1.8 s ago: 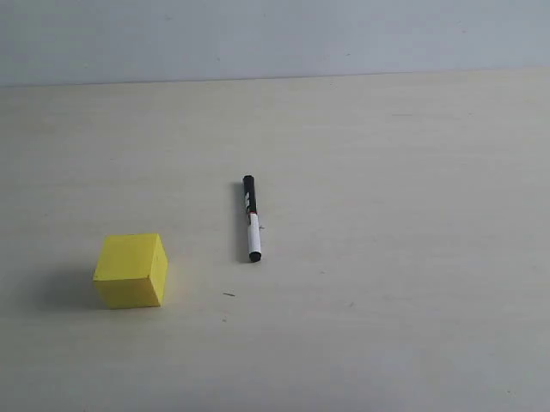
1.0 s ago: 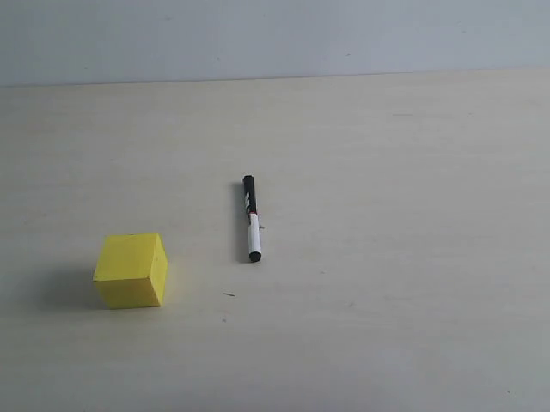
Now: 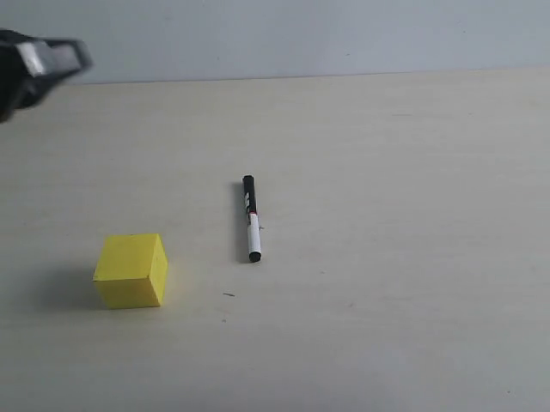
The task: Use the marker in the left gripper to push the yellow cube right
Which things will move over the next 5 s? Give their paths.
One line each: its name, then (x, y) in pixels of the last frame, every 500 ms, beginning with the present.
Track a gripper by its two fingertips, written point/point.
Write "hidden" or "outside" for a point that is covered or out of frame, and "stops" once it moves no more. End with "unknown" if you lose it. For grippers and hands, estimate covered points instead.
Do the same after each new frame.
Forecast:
black and white marker: (252, 218) (252, 218) (252, 218) (252, 218) (252, 218) (252, 218) (249, 207) (164, 162) (40, 150) (38, 229) (59, 277)
yellow cube: (131, 270) (131, 270) (131, 270) (131, 270) (131, 270) (131, 270) (131, 270) (131, 270) (131, 270) (131, 270) (153, 271)
robot's left gripper: (97, 63)/(97, 63) (207, 75)/(208, 76) (104, 165)/(105, 165) (224, 239)/(225, 239) (246, 238)/(286, 239) (237, 235)/(272, 234) (245, 240)/(260, 240) (199, 137)/(217, 143) outside outside (53, 271)/(45, 288)

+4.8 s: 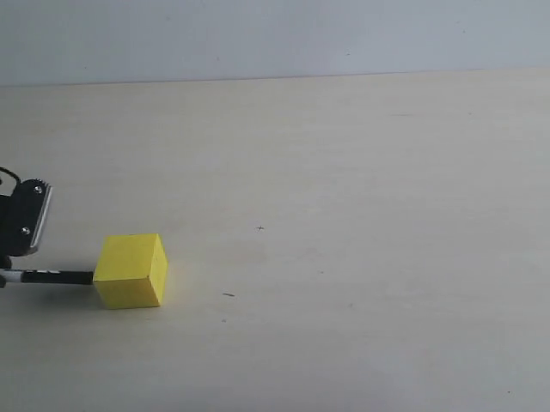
black and white marker: (36, 276) (95, 278) (153, 279) (149, 272) (197, 288) (228, 254) (182, 263) (215, 268) (247, 274) (286, 270) (268, 271)
yellow cube: (131, 270) (186, 272) (242, 274) (255, 275) (287, 281) (307, 270) (318, 270) (325, 272) (332, 274) (372, 277) (383, 276)
robot's left gripper: (1, 273)/outside (33, 280)/(25, 297) (121, 271)/(113, 289) (120, 268)/(113, 286) (168, 278)/(161, 297) (196, 251)/(192, 269) (151, 258)/(147, 276) (205, 271)/(203, 289) (193, 272)/(192, 290) (215, 269)/(214, 289) (228, 263)/(228, 281)

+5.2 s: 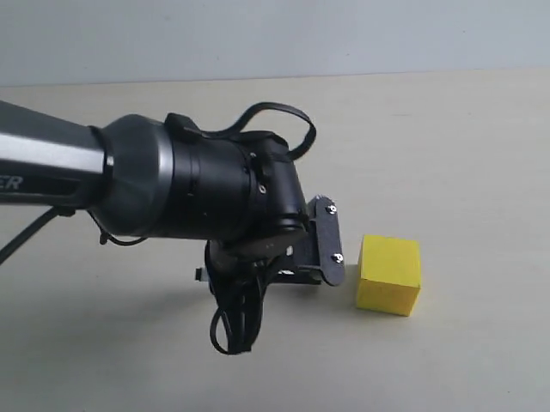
black and white marker: (255, 276) (287, 298) (250, 260) (217, 236) (228, 231) (249, 215) (245, 218) (244, 232) (250, 239) (250, 243) (248, 245)
robot's left gripper: (238, 273)/(238, 292) (266, 293)/(265, 313) (234, 248)/(236, 266) (198, 239)/(213, 249) (202, 251)/(218, 258) (251, 220)/(269, 223) (237, 232)/(256, 233) (242, 255)/(259, 255) (245, 263)/(262, 261) (241, 266)/(271, 264) (252, 201)/(271, 204)

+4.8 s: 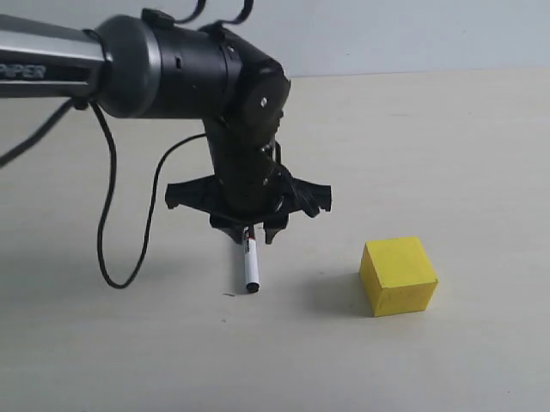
robot's left gripper: (241, 243)/(272, 244) (265, 175)/(266, 175) (113, 116)/(114, 116) (41, 69)/(42, 70) outside outside outside outside outside outside outside

